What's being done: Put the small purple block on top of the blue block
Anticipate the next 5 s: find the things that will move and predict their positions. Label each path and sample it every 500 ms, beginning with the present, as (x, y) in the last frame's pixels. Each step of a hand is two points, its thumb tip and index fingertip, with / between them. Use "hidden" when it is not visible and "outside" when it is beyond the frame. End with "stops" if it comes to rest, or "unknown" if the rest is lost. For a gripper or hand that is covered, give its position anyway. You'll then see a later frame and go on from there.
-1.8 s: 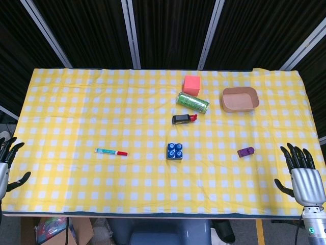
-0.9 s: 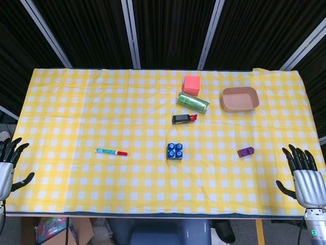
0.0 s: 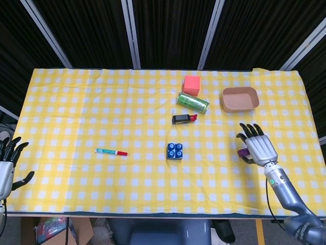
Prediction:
right robot hand: (242, 157)/(236, 136) (243, 157)/(237, 139) (245, 156)/(239, 140) (248, 156)/(242, 141) (248, 157)/(244, 144) (249, 157)/(245, 146) (247, 155)/(246, 146) (247, 154)/(245, 145) (247, 153)/(243, 142) (249, 151)/(244, 139) (249, 152)/(245, 141)

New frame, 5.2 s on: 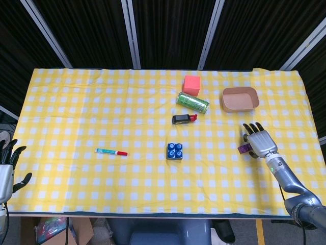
small purple block: (246, 149) (246, 149) (246, 149) (242, 151) (237, 148) (226, 153) (206, 155) (194, 153) (190, 153) (181, 155) (176, 156)
left robot hand: (31, 174)/(26, 146) (31, 173)/(25, 146) (31, 173)/(25, 146) (31, 173)/(25, 146) (32, 173)/(27, 146) (29, 169)/(23, 143) (31, 168)/(26, 142) (28, 168)/(22, 142) stops
right robot hand: (250, 152)/(246, 141) (249, 153)/(246, 144) (247, 153)/(245, 145) (244, 154)/(242, 146) (239, 152)/(237, 143) (228, 158)/(225, 149) (207, 160)/(205, 150) (196, 158)/(194, 148) (191, 158)/(189, 148) (183, 160)/(180, 150) (178, 160)/(175, 151)

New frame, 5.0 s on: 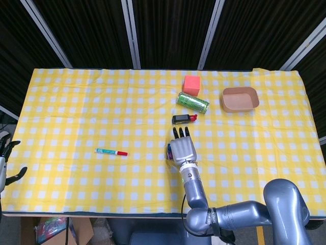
right robot hand: (178, 160)/(175, 151) (174, 159)/(172, 150) (173, 158)/(171, 149) (173, 158)/(171, 149) (174, 159)/(172, 150) (174, 159)/(172, 150) (175, 161)/(172, 151) (177, 161)/(172, 148) (180, 162)/(173, 143) (187, 165)/(182, 147) (224, 166)/(220, 139)

